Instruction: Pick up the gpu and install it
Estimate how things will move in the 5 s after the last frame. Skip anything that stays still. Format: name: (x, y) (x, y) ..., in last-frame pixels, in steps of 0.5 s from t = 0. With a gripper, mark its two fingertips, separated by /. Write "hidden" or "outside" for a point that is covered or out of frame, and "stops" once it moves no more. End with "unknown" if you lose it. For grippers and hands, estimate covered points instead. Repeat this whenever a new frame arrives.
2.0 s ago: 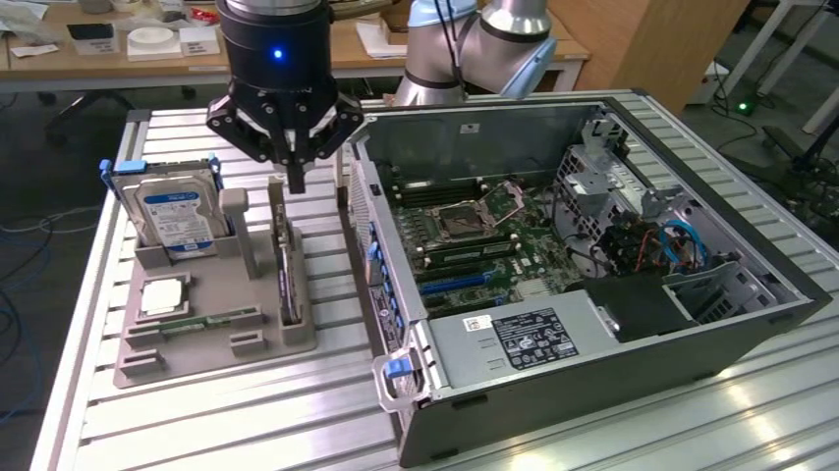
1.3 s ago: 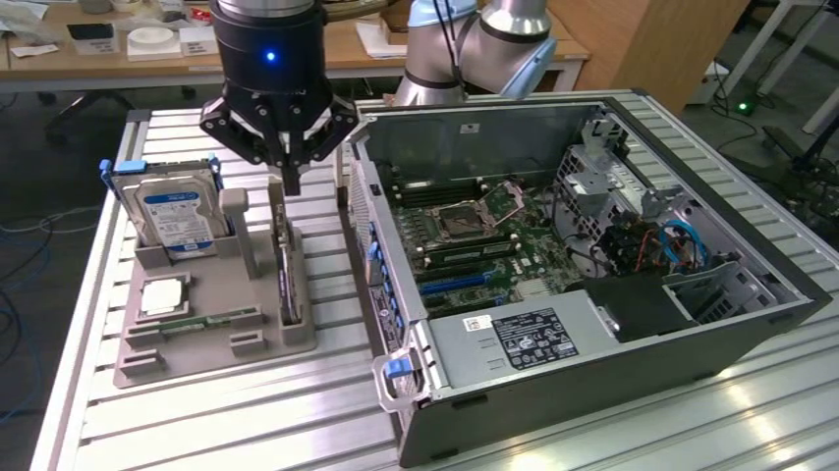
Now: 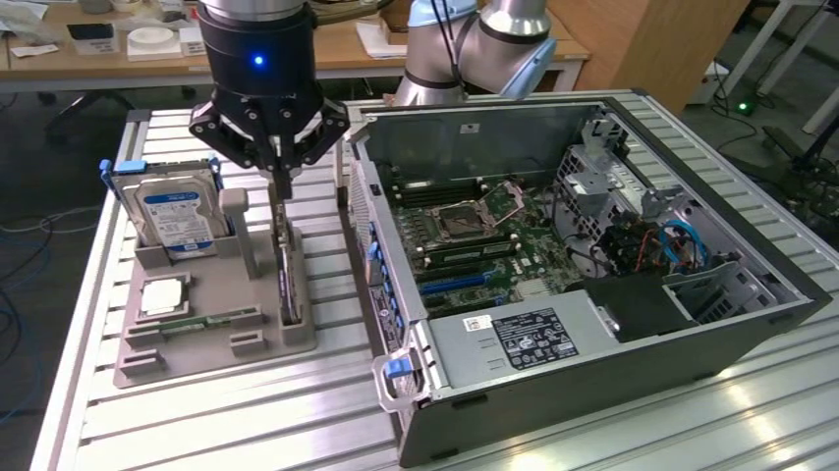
gripper: (285, 195)/(285, 195) (282, 196)/(282, 196) (279, 197)/(278, 197) (276, 198)/(276, 198) (274, 199)/(273, 199) (271, 200)/(270, 200) (270, 200)/(269, 200) (270, 200)/(269, 200) (270, 200)/(269, 200) (277, 200)/(263, 200) (289, 198)/(250, 200)

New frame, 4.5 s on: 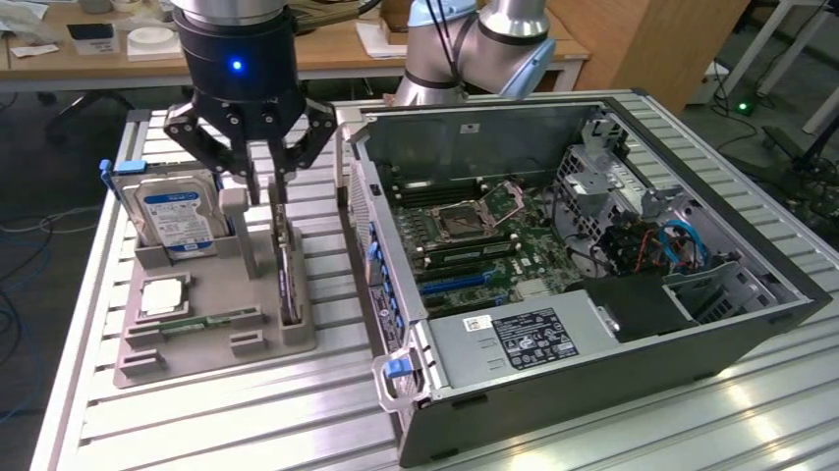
gripper: (277, 200)/(263, 200) (289, 198)/(250, 200) (295, 197)/(243, 200) (295, 198)/(243, 202) (295, 197)/(243, 202) (294, 198)/(244, 203) (293, 202)/(243, 207) (291, 206)/(242, 212) (290, 209)/(240, 216) stops

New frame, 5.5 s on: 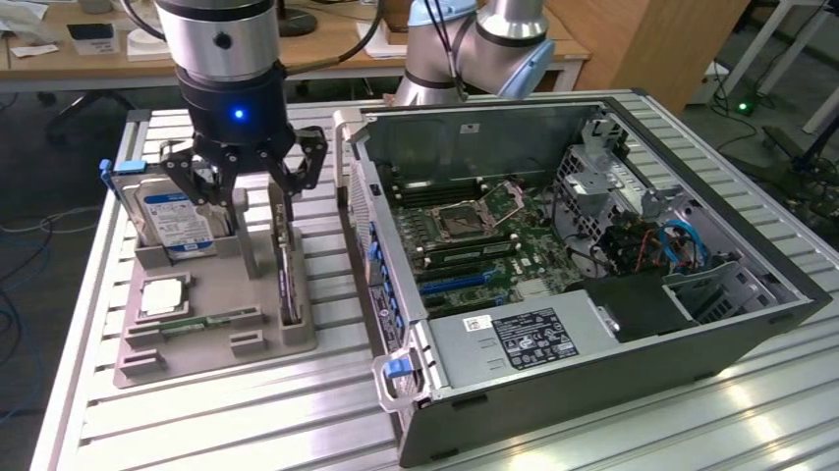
gripper: (287, 217)/(238, 224) (286, 220)/(237, 227) (284, 223)/(236, 231) (284, 228)/(236, 236) (286, 233)/(239, 241) (289, 236)/(242, 244) (289, 236)/(242, 244) (293, 237)/(246, 244) (295, 241)/(249, 248) stops

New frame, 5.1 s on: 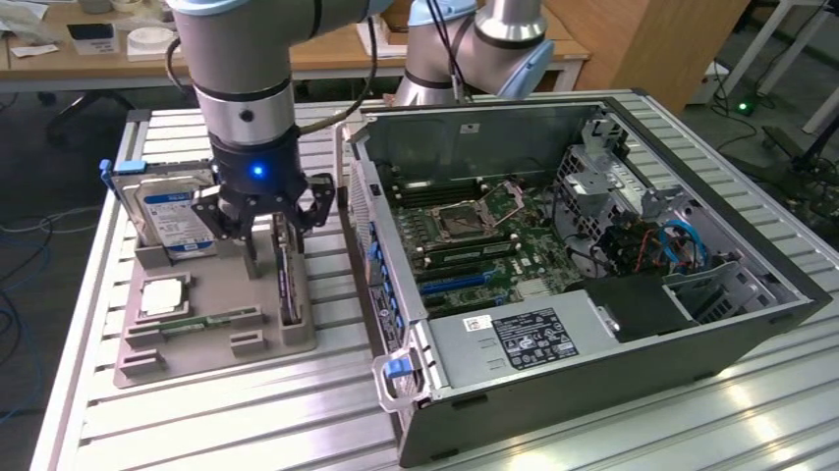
gripper: (298, 245)/(254, 251) (301, 255)/(259, 259) (302, 261)/(260, 265) (302, 262)/(260, 266) (302, 262)/(260, 266) (302, 262)/(260, 266) (302, 263)/(260, 267) (302, 264)/(260, 268) (303, 266)/(261, 270) (303, 268)/(262, 273) (304, 273)/(263, 277)

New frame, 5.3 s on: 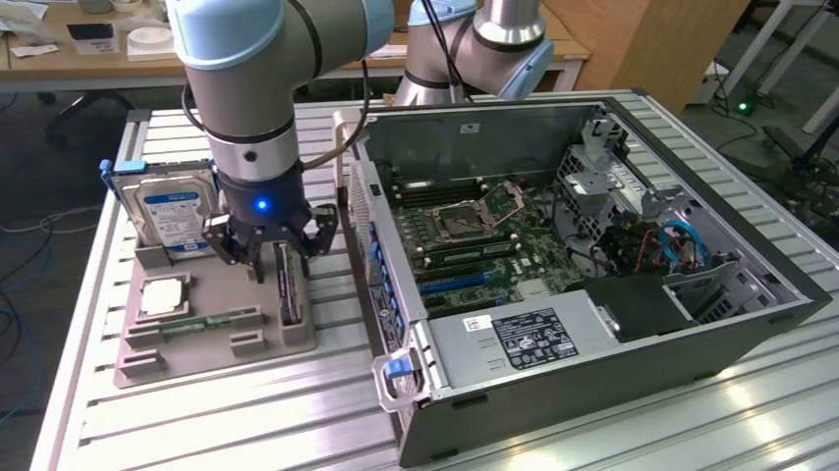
graphics card: (285, 262) (283, 262) (282, 262) (282, 262) (282, 262) (282, 261) (281, 257) (279, 250) (277, 242) stops
gripper: (304, 274)/(263, 278) (299, 275)/(269, 278) (296, 276)/(272, 278) (291, 276)/(277, 278) (291, 276)/(277, 278) (291, 276)/(277, 278) (291, 274)/(276, 275) (290, 267)/(275, 268) (288, 259)/(273, 260) stops

